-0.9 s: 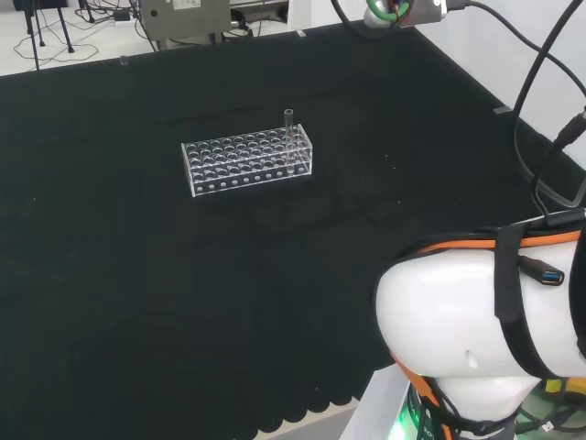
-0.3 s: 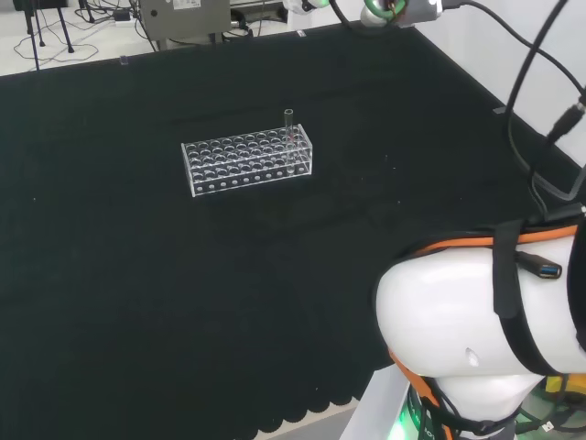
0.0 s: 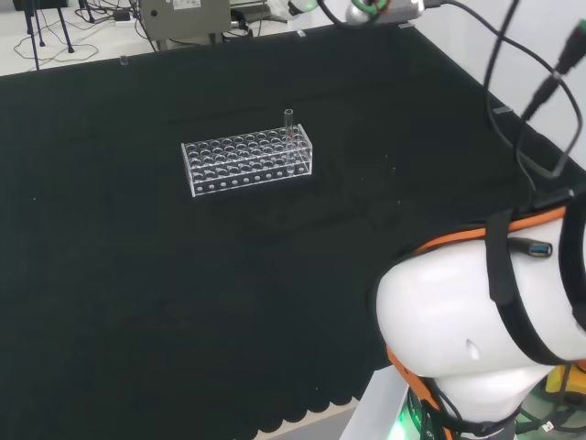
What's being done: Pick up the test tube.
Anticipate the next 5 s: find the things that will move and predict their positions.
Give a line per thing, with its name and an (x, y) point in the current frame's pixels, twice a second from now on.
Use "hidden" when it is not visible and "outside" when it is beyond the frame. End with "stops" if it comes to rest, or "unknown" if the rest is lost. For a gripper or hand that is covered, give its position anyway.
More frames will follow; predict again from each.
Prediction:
robot's hand: outside outside (263, 32) (275, 65) (294, 88) (292, 102) (279, 112) (289, 120) (287, 123) (284, 123) (284, 132)

